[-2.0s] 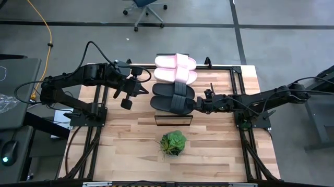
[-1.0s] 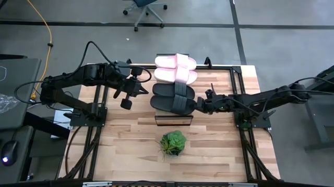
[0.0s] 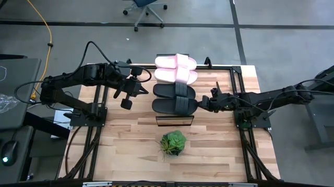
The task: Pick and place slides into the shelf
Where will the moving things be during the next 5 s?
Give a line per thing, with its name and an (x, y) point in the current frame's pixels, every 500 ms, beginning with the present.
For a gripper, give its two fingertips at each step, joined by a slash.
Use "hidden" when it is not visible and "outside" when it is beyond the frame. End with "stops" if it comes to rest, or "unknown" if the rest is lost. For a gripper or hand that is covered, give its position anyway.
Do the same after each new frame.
robot's left gripper: (148, 93)/(148, 93) (148, 93)/(148, 93) (153, 95)/(153, 95) (166, 96)/(166, 96) (169, 97)/(169, 97) (169, 97)/(169, 97) (168, 98)/(168, 98) (168, 98)/(168, 98) (168, 98)/(168, 98) (168, 98)/(168, 98) (167, 104)/(167, 104)
robot's right gripper: (195, 104)/(196, 105) (197, 103)/(200, 103) (199, 91)/(202, 91) (195, 94)/(196, 93) (194, 92)/(194, 92) (192, 98)/(192, 98) (192, 99)/(192, 99) (191, 97)/(191, 97) (191, 97)/(191, 97) (192, 101)/(192, 101) (190, 101)/(190, 101)

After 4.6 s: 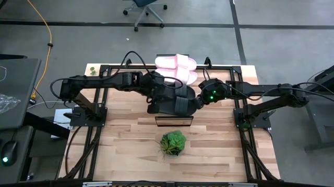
robot's left gripper: (168, 99)/(168, 99) (167, 104)/(167, 104) (166, 105)/(166, 105) (167, 108)/(167, 108) (167, 108)/(167, 108) (167, 108)/(167, 108) (167, 108)/(167, 108) (167, 108)/(167, 108) (167, 108)/(167, 108) (167, 107)/(167, 107) (153, 84)/(153, 84)
robot's right gripper: (191, 102)/(191, 102) (190, 101)/(190, 101) (189, 101)/(189, 101) (189, 105)/(189, 105) (187, 103)/(187, 103) (190, 107)/(190, 107) (190, 112)/(190, 112) (191, 113)/(191, 113) (189, 108)/(189, 108) (188, 97)/(188, 97) (202, 84)/(202, 84)

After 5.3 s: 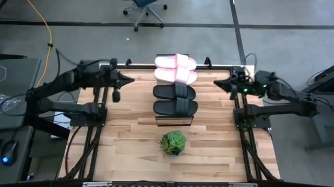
robot's left gripper: (136, 79)/(136, 79) (129, 91)/(129, 91) (136, 94)/(136, 94) (133, 97)/(133, 97) (132, 101)/(132, 101) (132, 105)/(132, 105) (133, 106)/(133, 106) (134, 108)/(134, 108) stops
robot's right gripper: (213, 81)/(213, 81) (206, 96)/(206, 96) (207, 92)/(207, 92) (208, 101)/(208, 101) (212, 103)/(212, 103) (225, 93)/(225, 93) (227, 93)/(227, 93) (224, 95)/(224, 95) (217, 100)/(217, 100) stops

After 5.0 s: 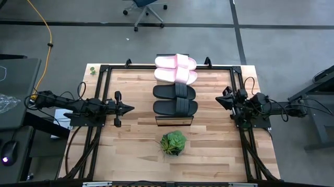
robot's right gripper: (215, 98)/(215, 98) (214, 98)/(214, 98) (207, 104)/(207, 104) (207, 108)/(207, 108) stops

